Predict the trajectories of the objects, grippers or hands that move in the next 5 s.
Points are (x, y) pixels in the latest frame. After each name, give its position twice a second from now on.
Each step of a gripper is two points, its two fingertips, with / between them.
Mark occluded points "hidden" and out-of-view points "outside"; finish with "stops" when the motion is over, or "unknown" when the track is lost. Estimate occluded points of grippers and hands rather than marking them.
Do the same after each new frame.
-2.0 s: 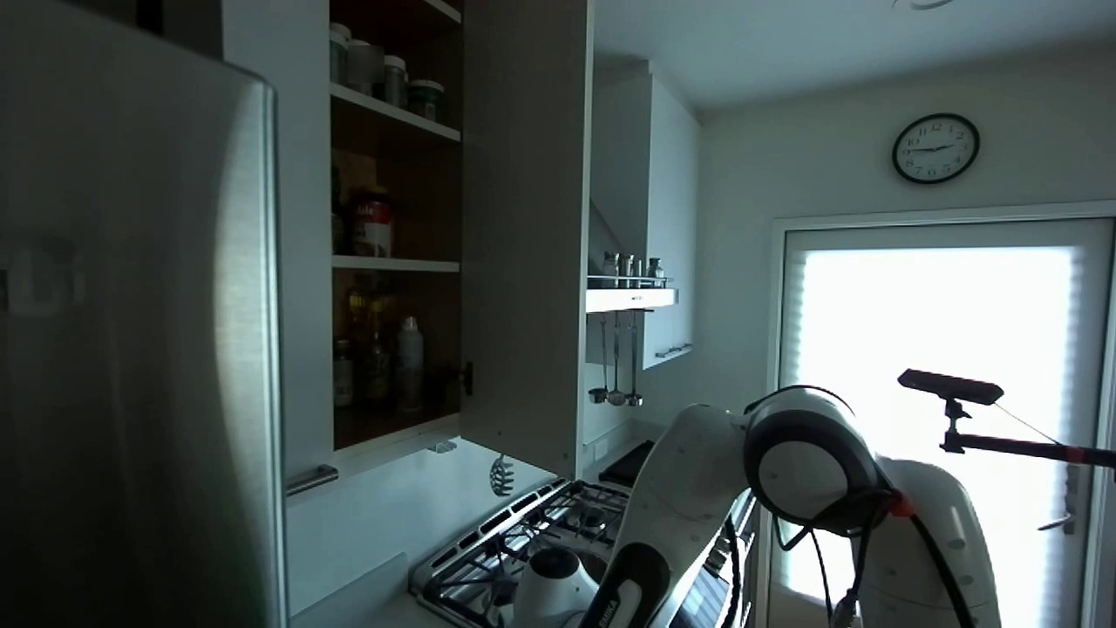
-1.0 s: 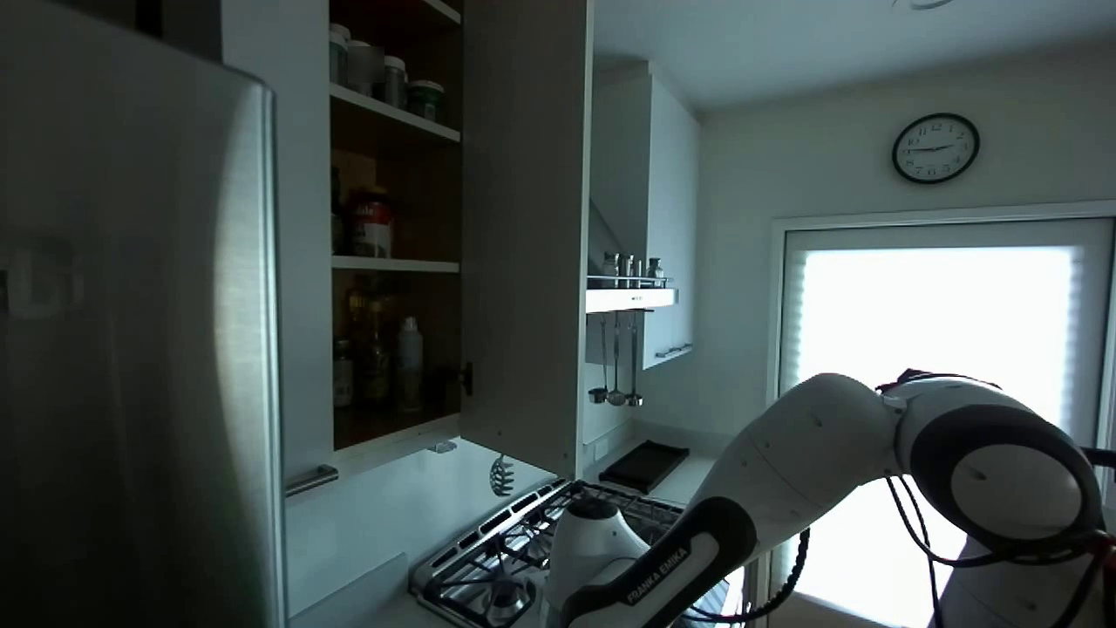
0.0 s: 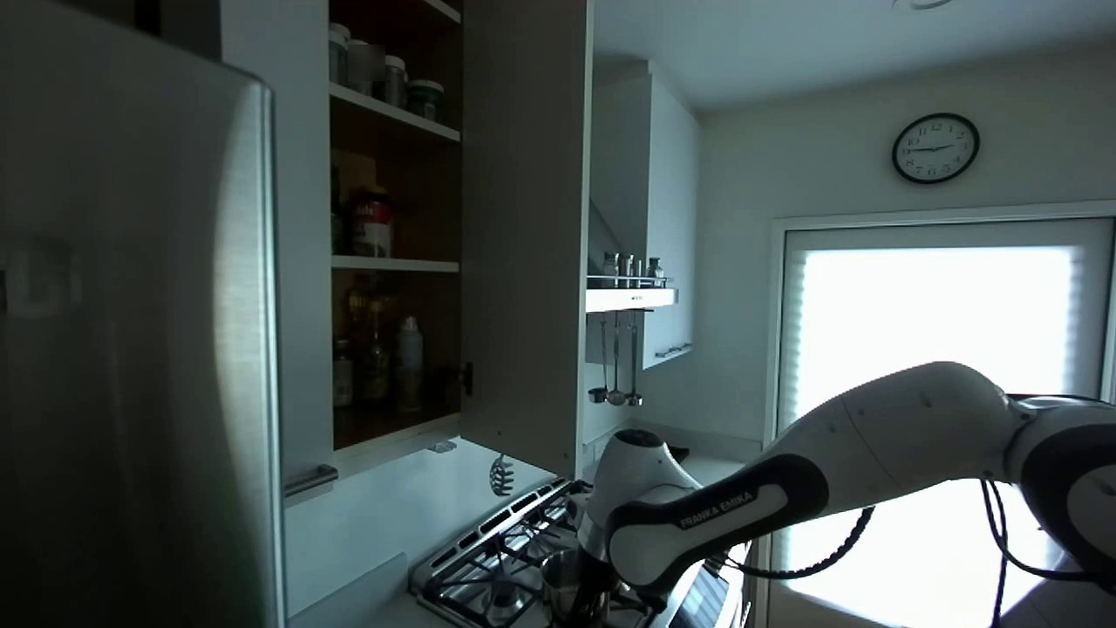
gripper: (584, 615)/outside (603, 582)/(589, 618) (600, 563)/(585, 597) (612, 521)/(598, 548) (618, 488)/(604, 505) (607, 448)/(591, 459) (592, 430)/(581, 435) (590, 430)/(589, 431) (583, 439)/(582, 440) (562, 463)/(561, 464) (527, 466)/(527, 467)

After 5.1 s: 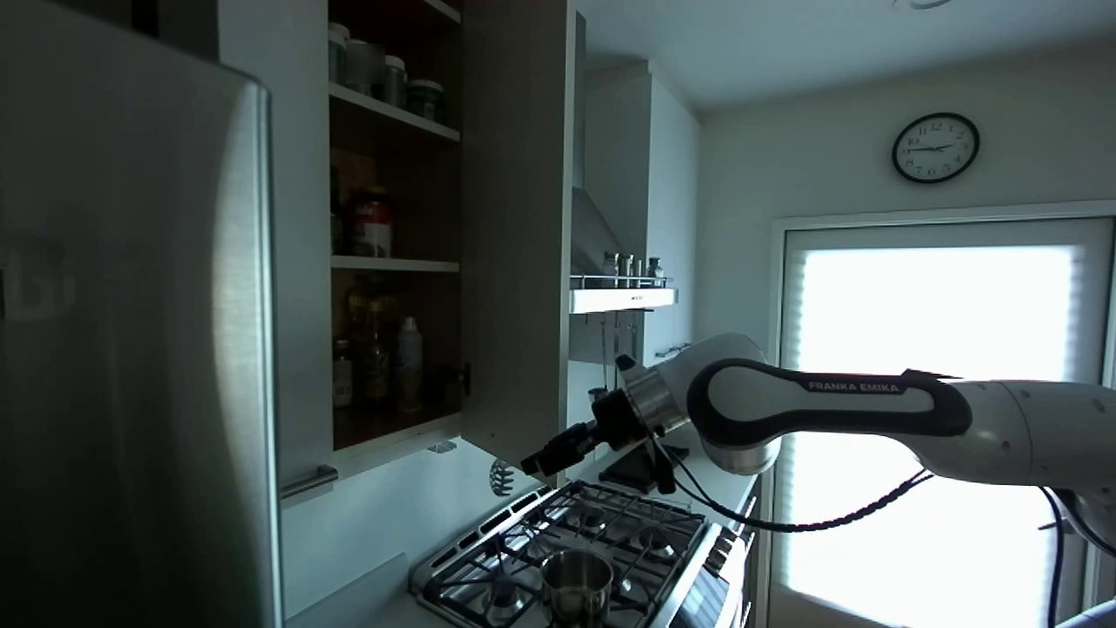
white cabinet door: (516, 225) (518, 225) (518, 225) (518, 225) (504, 228) (488, 232) (455, 234) (424, 232) (411, 229) stops
gripper: (523, 470)/(522, 472) (540, 475)/(535, 489) (576, 441)/(561, 466) (581, 434)/(566, 456) (552, 445)/(538, 464) (509, 445)/(494, 466) (447, 445)/(423, 472) (437, 433)/(411, 459) (467, 437)/(439, 463) (497, 443)/(465, 465) (523, 429)/(492, 448)

